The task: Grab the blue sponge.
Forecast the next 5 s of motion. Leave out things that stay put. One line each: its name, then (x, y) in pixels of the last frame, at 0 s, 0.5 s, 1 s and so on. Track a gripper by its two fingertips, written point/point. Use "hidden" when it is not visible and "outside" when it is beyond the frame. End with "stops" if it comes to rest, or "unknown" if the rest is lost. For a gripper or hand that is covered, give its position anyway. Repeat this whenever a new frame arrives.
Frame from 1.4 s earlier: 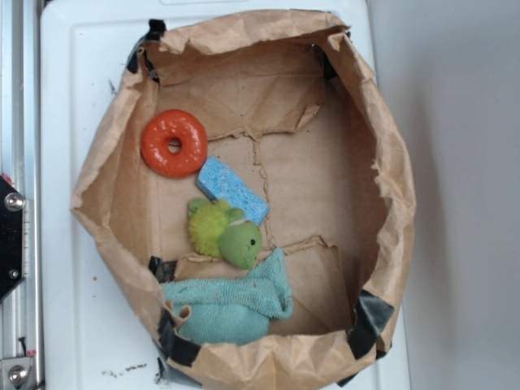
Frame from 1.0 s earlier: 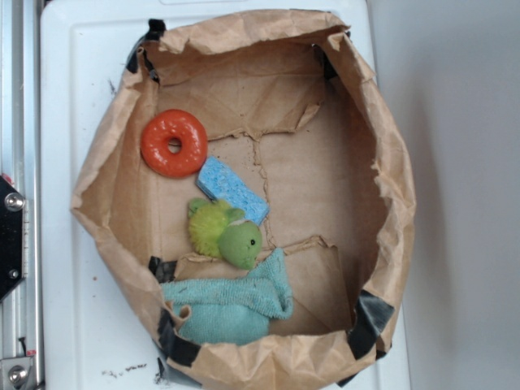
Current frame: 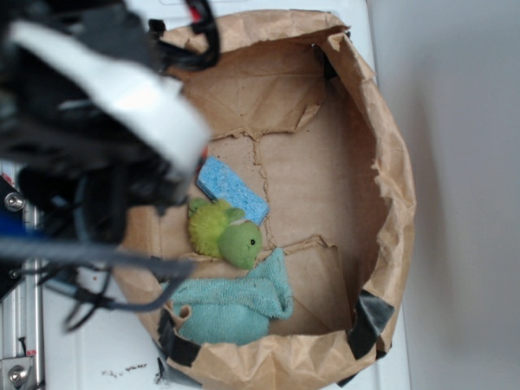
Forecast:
green plush turtle: (225, 232) (225, 232) (225, 232) (225, 234) (231, 239) hidden hidden (233, 232) (233, 232) (233, 233) (234, 239)
black robot gripper: (102, 191)/(154, 130) (186, 177)/(242, 120) (210, 191)/(264, 138) (207, 220)/(263, 165) (213, 237)/(268, 183) (206, 239)/(263, 186) (203, 224)/(259, 168) (210, 202)/(262, 150) (214, 199)/(266, 146) (208, 212)/(254, 166) (215, 209)/(246, 173)

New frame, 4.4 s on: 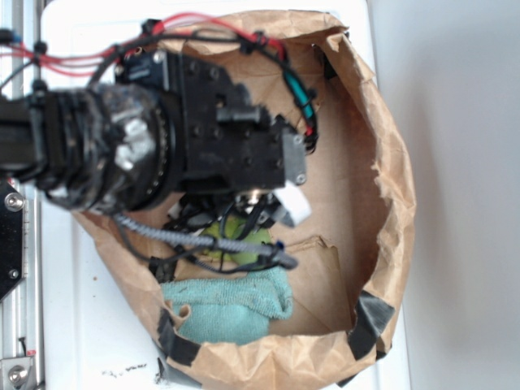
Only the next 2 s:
green plush turtle: (233, 232) (234, 238) (235, 242) (251, 230) (260, 223)
black robot gripper: (207, 213)/(256, 164) (214, 209)/(247, 172) (218, 207)/(242, 176) (211, 193)/(256, 147) (207, 185)/(264, 130)

